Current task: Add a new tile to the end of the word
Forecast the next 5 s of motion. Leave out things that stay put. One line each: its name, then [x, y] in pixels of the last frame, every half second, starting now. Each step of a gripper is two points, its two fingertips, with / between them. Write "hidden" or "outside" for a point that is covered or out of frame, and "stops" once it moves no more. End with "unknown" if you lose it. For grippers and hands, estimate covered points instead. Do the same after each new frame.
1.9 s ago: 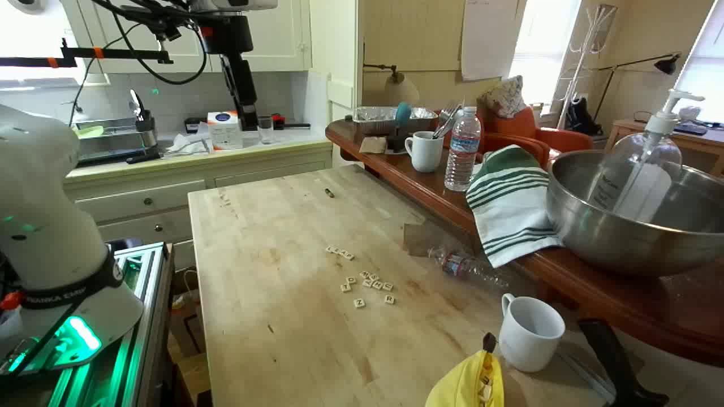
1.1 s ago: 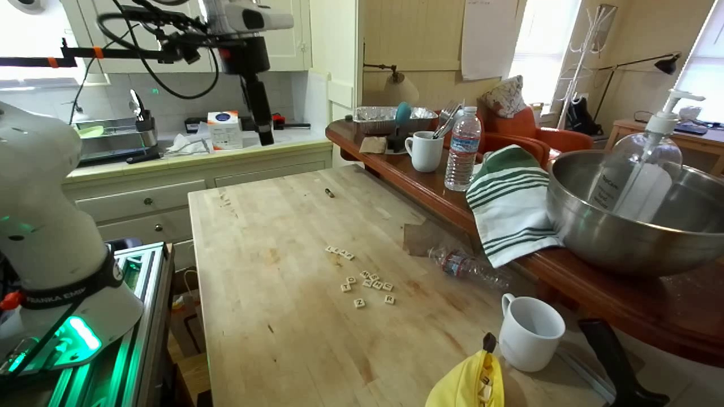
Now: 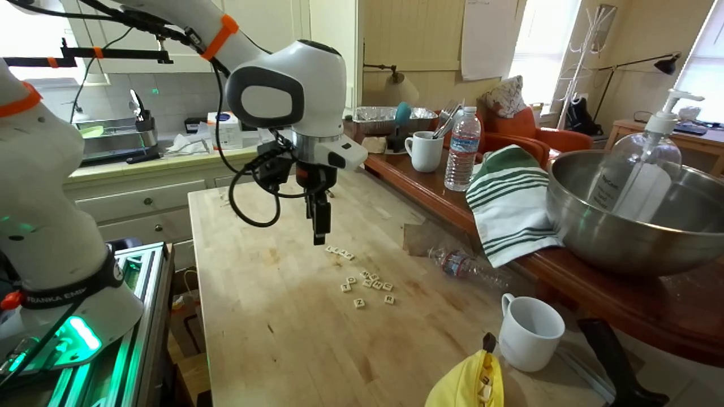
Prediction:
gripper: [319, 244]/[311, 220] [321, 243]/[313, 219] [346, 240]/[330, 219] [362, 248]/[341, 228] [368, 256]/[345, 235] [379, 259]/[356, 241] [378, 268]/[367, 260] [378, 267]/[378, 267] [380, 273]/[380, 272] stops

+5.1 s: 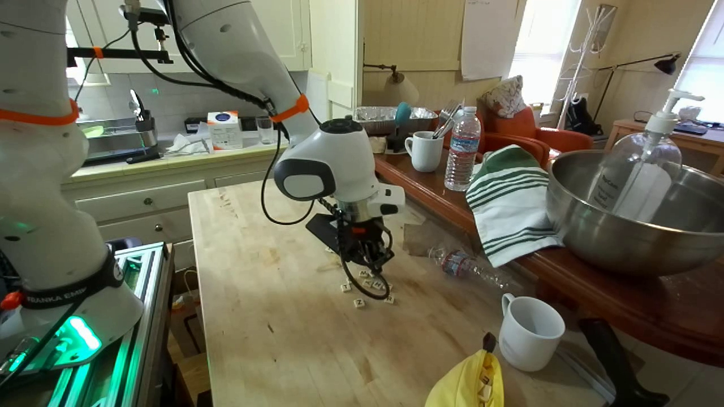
cream letter tile: [372, 276] [371, 267] [370, 265] [367, 264] [361, 263] [358, 262] stops
gripper: [377, 273]/[377, 272] [375, 264]/[374, 264] [374, 263]/[373, 263] [371, 262]/[371, 262] [365, 260]/[364, 260] [360, 259]/[360, 259] [358, 258]/[358, 257] [357, 257]/[357, 257] [358, 257]/[357, 257] [360, 248]/[359, 248] [363, 259]/[363, 259]

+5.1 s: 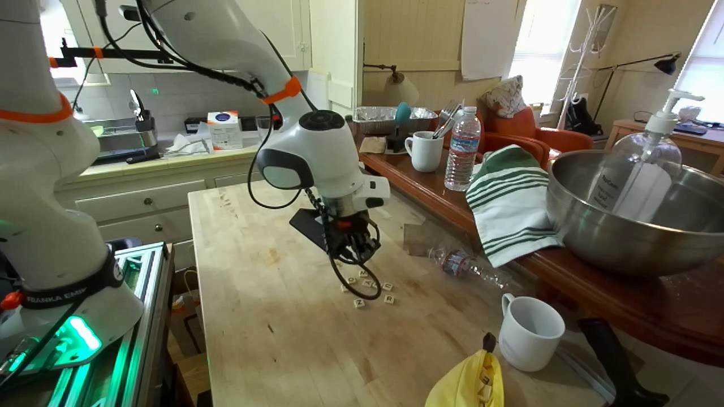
cream letter tile: [363, 274] [363, 274] [363, 274] [363, 274] [363, 274] [356, 278] [350, 287] [347, 287] stops
cream letter tile: [351, 279] [351, 279] [351, 279] [351, 279] [351, 279] [350, 283] [345, 294] [344, 296] [343, 297] [342, 300] [342, 303]
cream letter tile: [345, 287] [345, 287] [345, 287] [345, 287] [345, 287] [344, 289] [338, 300] [337, 301] [336, 302] stops
gripper: [364, 261]/[363, 261] [365, 266]/[364, 266] [366, 271]/[366, 271] [367, 272]/[367, 272] [364, 272]/[364, 272] [357, 274]/[357, 274] [352, 286]/[352, 286] [349, 286]/[348, 286] [345, 277]/[344, 277] [344, 286]/[343, 285] [343, 297]/[343, 297]

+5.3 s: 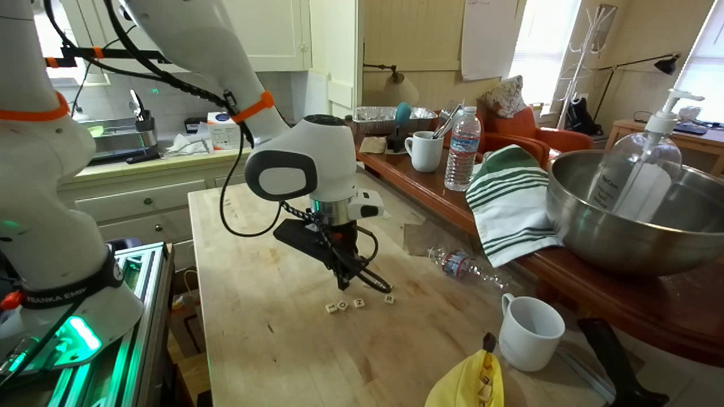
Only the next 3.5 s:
gripper: [344, 287]/[344, 287] [343, 277]/[342, 277] [343, 285]/[343, 284] [346, 292]/[345, 292] [353, 260]/[353, 259] [347, 242]/[347, 242] [349, 243]/[337, 237] [356, 242]/[330, 230]

